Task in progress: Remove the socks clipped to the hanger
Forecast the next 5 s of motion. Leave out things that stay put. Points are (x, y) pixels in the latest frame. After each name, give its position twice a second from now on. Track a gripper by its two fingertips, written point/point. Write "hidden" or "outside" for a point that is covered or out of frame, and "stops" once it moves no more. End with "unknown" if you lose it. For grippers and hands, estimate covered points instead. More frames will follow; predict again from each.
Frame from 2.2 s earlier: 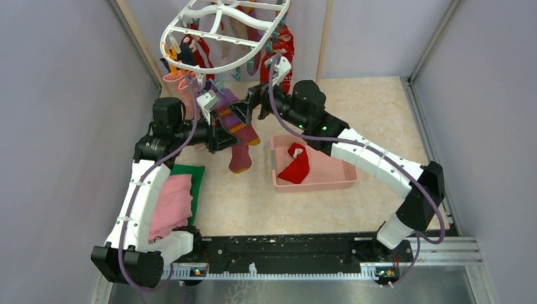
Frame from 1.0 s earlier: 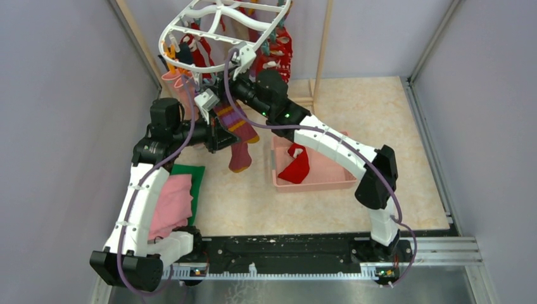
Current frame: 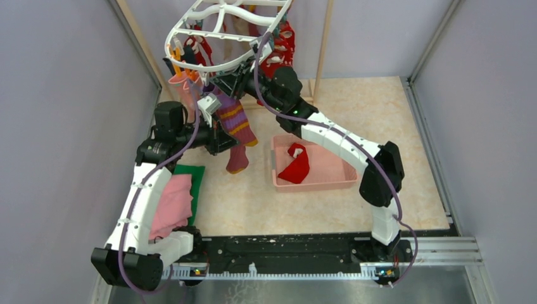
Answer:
purple striped sock: (235, 129) (237, 129) (242, 145) (250, 152) (280, 161) (308, 170) stops
purple striped sock: hidden hidden (236, 113) (237, 113) (238, 115) (239, 117) (238, 116) (237, 116) (237, 118) (239, 122) (238, 125)
pink sock with green spots: (194, 106) (201, 106) (214, 111) (211, 111) (213, 114) (216, 115) (216, 115) (216, 115) (217, 116) (219, 118) (221, 118)
pink sock with green spots: (181, 103) (187, 105) (197, 109) (196, 109) (198, 109) stops
robot's left gripper: (240, 142)/(240, 142) (240, 141)/(240, 141) (242, 140)/(242, 140) (251, 143)/(253, 146) (242, 130)/(253, 145) (207, 116)/(223, 129) (191, 113)/(208, 122) (193, 114)/(209, 123) (206, 121)/(217, 128) (221, 100)/(234, 106) (221, 88)/(234, 89)
robot's right gripper: (211, 78)/(214, 76) (215, 86)/(231, 76) (241, 123)/(255, 110) (254, 144)/(254, 144) (302, 135)/(302, 135) (307, 152)/(330, 143) (264, 140)/(283, 126) (226, 132)/(243, 118) (238, 124)/(238, 124) (237, 123)/(237, 123) (234, 129)/(234, 128)

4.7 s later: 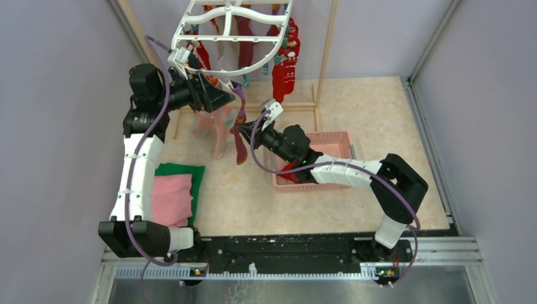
purple striped sock: (240, 124) (236, 125) (232, 127) (231, 127) (231, 127) (228, 129) (225, 130) (224, 132) (222, 132) (221, 133) (225, 135)
robot's left gripper: (221, 92)/(234, 95) (219, 85)/(233, 85) (220, 80)/(235, 78) (218, 79)/(230, 78) (208, 79)/(227, 78) (218, 78)/(235, 78) (216, 79)/(232, 80) (220, 80)/(231, 80) (223, 80)/(233, 80) (226, 79)/(230, 79) (222, 88)/(244, 93)
robot's right gripper: (236, 125)/(236, 125) (233, 131)/(233, 131) (230, 132)/(230, 132) (228, 134)/(229, 134) (228, 133)/(228, 133) (223, 134)/(223, 134) (219, 136)/(219, 136) (218, 138)/(218, 138) (216, 140)/(216, 140) (213, 144)/(213, 144) (215, 139)/(215, 139)

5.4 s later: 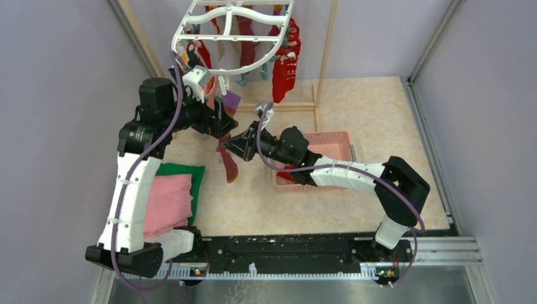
purple striped sock: (228, 136) (227, 138) (227, 134) (227, 135) (226, 132) (225, 132) (227, 131) (231, 135) (250, 141) (261, 144) (267, 143)
pink sock with green spots: (216, 117) (216, 117) (216, 117) (216, 117) (215, 117) (213, 116) (213, 116) (217, 118) (227, 120) stops
pink sock with green spots: (203, 111) (203, 111) (203, 111) (203, 111) (203, 111) (202, 111) (202, 112) (207, 116) (209, 119) stops
robot's left gripper: (216, 113)/(237, 123) (222, 127)/(233, 131) (230, 129)/(230, 129) (231, 128)/(231, 128) (230, 128)/(230, 128) (230, 128)/(230, 128) (229, 128)/(229, 128) (242, 133)/(242, 133) (261, 140)/(261, 140) (266, 141)/(266, 141) (261, 142)/(270, 156)
robot's right gripper: (222, 143)/(222, 143) (223, 146)/(223, 146) (228, 143)/(231, 140) (220, 83)/(234, 76) (212, 93)/(226, 90) (210, 87)/(221, 85) (214, 74)/(216, 73) (223, 83)/(232, 82) (254, 122)/(269, 115) (257, 133)/(261, 131) (266, 128)/(266, 128)

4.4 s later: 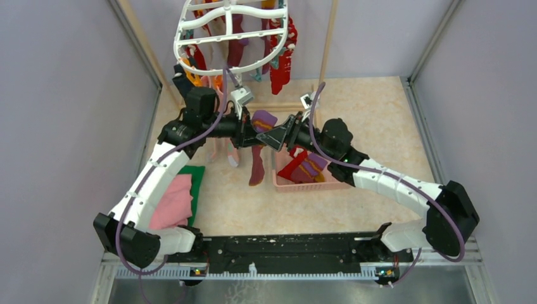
purple striped sock: (260, 144) (266, 143) (313, 142) (323, 153) (320, 166) stops
pink sock with green spots: (228, 121) (225, 120) (227, 120) (226, 120) (225, 120) (226, 120) (225, 120) (229, 122) (239, 131) (239, 138) (237, 138)
pink sock with green spots: (211, 119) (211, 119) (211, 119) (211, 119) (211, 119) (211, 119) (211, 119) (211, 118) (214, 117) (218, 117) (225, 115)
robot's left gripper: (266, 141)/(266, 141) (263, 141)/(270, 153) (240, 121)/(252, 137) (203, 107)/(219, 118) (198, 106)/(215, 116) (183, 103)/(201, 109) (179, 108)/(196, 112) (182, 113)/(198, 118) (206, 131)/(217, 137) (218, 129)/(228, 138) (225, 131)/(231, 140)
robot's right gripper: (257, 134)/(265, 130) (263, 129)/(263, 129) (315, 125)/(315, 125) (314, 154)/(314, 154) (323, 156)/(346, 159) (268, 136)/(290, 127) (219, 130)/(237, 117) (222, 127)/(222, 126) (245, 128)/(245, 128) (237, 148)/(237, 148) (233, 147)/(233, 147)

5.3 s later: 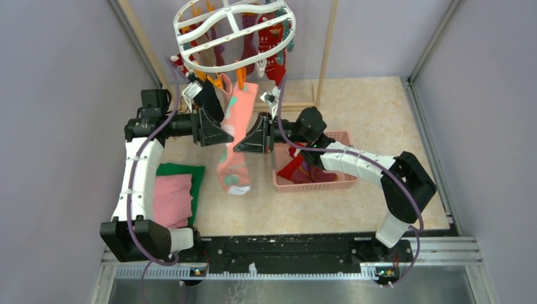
pink sock with green spots: (237, 139) (236, 135) (237, 135) (237, 135) (237, 135) (237, 137) (240, 151) (243, 156) (252, 158) (290, 157) (302, 159)
robot's left gripper: (232, 134)/(233, 137) (232, 135)/(232, 135) (234, 137)/(234, 137) (235, 137)/(235, 137) (235, 137)/(235, 137) (236, 140)/(236, 140) (239, 144)/(239, 144) (242, 146)/(242, 146) (239, 142)/(245, 154) (235, 139)/(242, 154) (231, 134)/(240, 150)
robot's right gripper: (233, 149)/(233, 148) (250, 121)/(261, 109) (233, 100)/(250, 85) (223, 84)/(240, 73) (229, 75)/(234, 72) (229, 76)/(232, 74) (246, 127)/(260, 114) (241, 165)/(247, 145) (245, 154)/(245, 154) (296, 148)/(296, 147) (306, 160)/(328, 155)

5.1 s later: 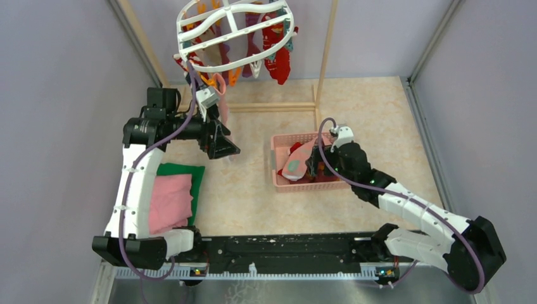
pink sock with green spots: (224, 117) (225, 118) (225, 118) (225, 119) (235, 127) (240, 134) (234, 139) (228, 144) stops
robot's left gripper: (231, 133)/(240, 150) (225, 131)/(236, 147) (193, 124)/(206, 134) (194, 127)/(207, 136) (203, 130)/(213, 140) (223, 131)/(231, 144) (224, 133)/(232, 145) (227, 136)/(227, 136) stops
robot's right gripper: (307, 160)/(329, 156) (308, 139)/(325, 138) (230, 127)/(249, 113) (222, 126)/(222, 125) (241, 134)/(241, 134) (233, 147)/(233, 147) (225, 158)/(225, 158) (224, 160)/(225, 156) (232, 124)/(242, 106) (206, 90)/(224, 73) (208, 84)/(220, 75)

